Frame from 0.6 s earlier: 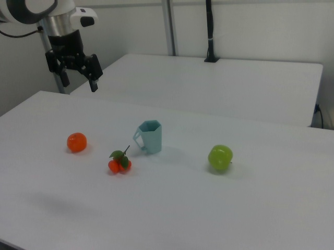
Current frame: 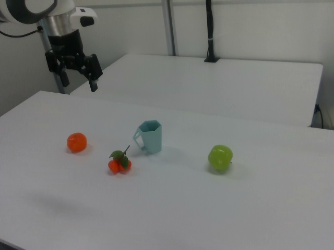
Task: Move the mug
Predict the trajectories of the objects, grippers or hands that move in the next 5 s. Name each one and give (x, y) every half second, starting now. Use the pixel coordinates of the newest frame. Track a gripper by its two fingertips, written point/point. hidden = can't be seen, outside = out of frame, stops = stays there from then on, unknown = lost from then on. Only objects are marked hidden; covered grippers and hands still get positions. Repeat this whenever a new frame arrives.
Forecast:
light blue hexagonal mug: (149, 137) (149, 137) (149, 137) (149, 137) (149, 137) (149, 137) (149, 137) (149, 137) (150, 135) (151, 129) (152, 124)
gripper: (94, 90)/(68, 86) (92, 89)/(66, 85) (87, 92)/(69, 84) (102, 100)/(92, 87) (124, 118)/(113, 108) (133, 131)/(123, 121) (142, 141)/(132, 131) (145, 147)/(136, 139) (143, 147)/(138, 143) (142, 146)/(140, 143) (142, 136)/(139, 134)

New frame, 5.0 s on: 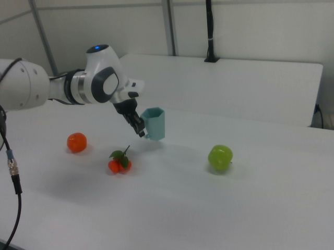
light blue hexagonal mug: (152, 124) (128, 119) (104, 115) (94, 147) (100, 168) (108, 179) (113, 188) (111, 190) stops
gripper: (142, 136)/(139, 134) (128, 110)/(125, 108) (94, 118)/(89, 117) (83, 158)/(77, 157) (93, 181)/(86, 180) (104, 198)/(98, 196) (106, 203)/(100, 201) (113, 208)/(94, 202) (100, 176)/(74, 169) (64, 120)/(39, 114) (55, 105)/(34, 97)

